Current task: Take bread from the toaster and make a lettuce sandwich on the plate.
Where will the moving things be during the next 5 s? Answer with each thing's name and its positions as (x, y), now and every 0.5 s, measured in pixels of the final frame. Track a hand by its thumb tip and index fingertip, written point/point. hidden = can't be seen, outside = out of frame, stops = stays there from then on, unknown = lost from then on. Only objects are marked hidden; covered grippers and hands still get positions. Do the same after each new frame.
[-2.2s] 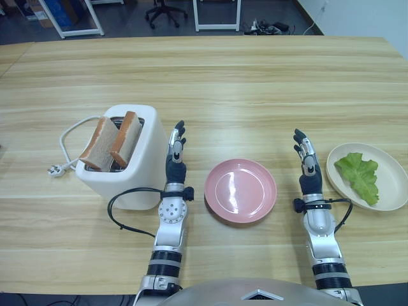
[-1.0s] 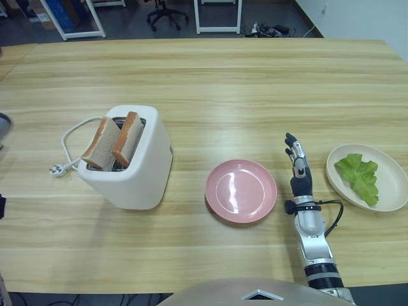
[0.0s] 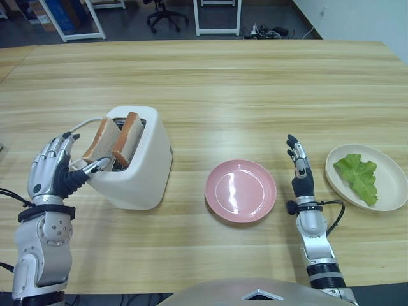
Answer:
slice of white bread: (105, 147) (96, 138) (80, 99) (130, 77) (236, 165) (242, 198) stops
left robot hand: (108, 159)/(78, 136) (93, 147)/(76, 135) (59, 108)/(44, 94) (93, 86)/(80, 75) (220, 160)/(215, 147) (231, 181)/(224, 159) (225, 169)/(211, 135) (220, 170)/(206, 135) (216, 170)/(201, 136) (217, 172)/(201, 138) (216, 173)/(200, 140)
right robot hand: (289, 151)/(288, 140) (289, 152)/(288, 142) (289, 155)/(289, 144) (301, 150)/(301, 139) (324, 144)/(325, 133) (324, 146)/(324, 135) (331, 155)/(333, 143) (343, 170)/(349, 156) (355, 184)/(363, 169) (354, 181)/(358, 169) (356, 180)/(356, 169)

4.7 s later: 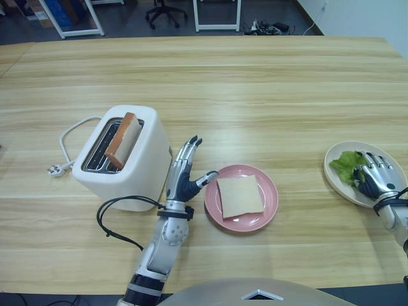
green lettuce leaf: (354, 173) (353, 175) (353, 175) (352, 175) (352, 174) (353, 173) (323, 136) (245, 168) (246, 188) (244, 194) (244, 194)
left robot hand: (217, 173)/(201, 140) (215, 173)/(198, 140) (215, 174)/(198, 141) (214, 175)/(198, 142) (214, 176)/(198, 143) (214, 176)/(197, 143) (214, 175)/(197, 142) (215, 172)/(198, 142) (215, 172)/(198, 141) (208, 170)/(192, 141) (177, 162)/(161, 140)
right robot hand: (355, 180)/(356, 170) (356, 180)/(356, 169) (349, 181)/(356, 160) (345, 185)/(352, 166) (344, 185)/(349, 170) (351, 182)/(351, 171) (320, 145)/(321, 131) (245, 171)/(242, 159) (245, 201)/(240, 182) (242, 216)/(236, 171) (269, 197)/(265, 153)

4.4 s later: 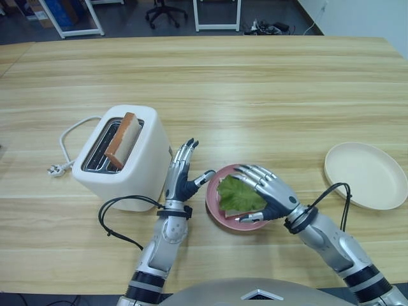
slice of white bread: (127, 145) (126, 144) (126, 143) (126, 142) (107, 90) (181, 127) (240, 174) (245, 183) (243, 186) (238, 186) (237, 186)
left robot hand: (214, 172)/(198, 142) (183, 164)/(167, 140) (153, 156)/(137, 139) (122, 147)/(107, 137) (89, 100)/(72, 93) (161, 123)/(149, 114) (227, 157)/(221, 147) (235, 167)/(231, 159) (234, 170)/(230, 163) (233, 171)/(224, 146) (219, 169)/(207, 126)
right robot hand: (237, 220)/(230, 175) (264, 201)/(259, 157) (290, 182)/(288, 139) (317, 163)/(317, 121) (318, 163)/(319, 122) (336, 157)/(337, 128) (338, 156)/(339, 129) (313, 167)/(315, 133) (269, 209)/(263, 169) (245, 233)/(234, 192) (265, 222)/(262, 167)

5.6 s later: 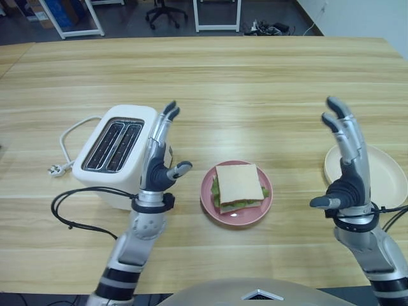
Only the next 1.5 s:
slice of white bread: (237, 193) (237, 193) (236, 174) (237, 164)
slice of white bread: (239, 184) (239, 184) (238, 166) (238, 157)
green lettuce leaf: (237, 191) (237, 191) (236, 173) (236, 163)
pink plate: (237, 193) (237, 193) (236, 174) (236, 165)
left robot hand: (191, 165)/(178, 109) (197, 238)/(197, 223) (213, 217)/(212, 210) (216, 195)/(223, 168)
right robot hand: (311, 203)/(323, 116) (283, 251)/(282, 232) (263, 217)/(261, 211) (277, 205)/(271, 167)

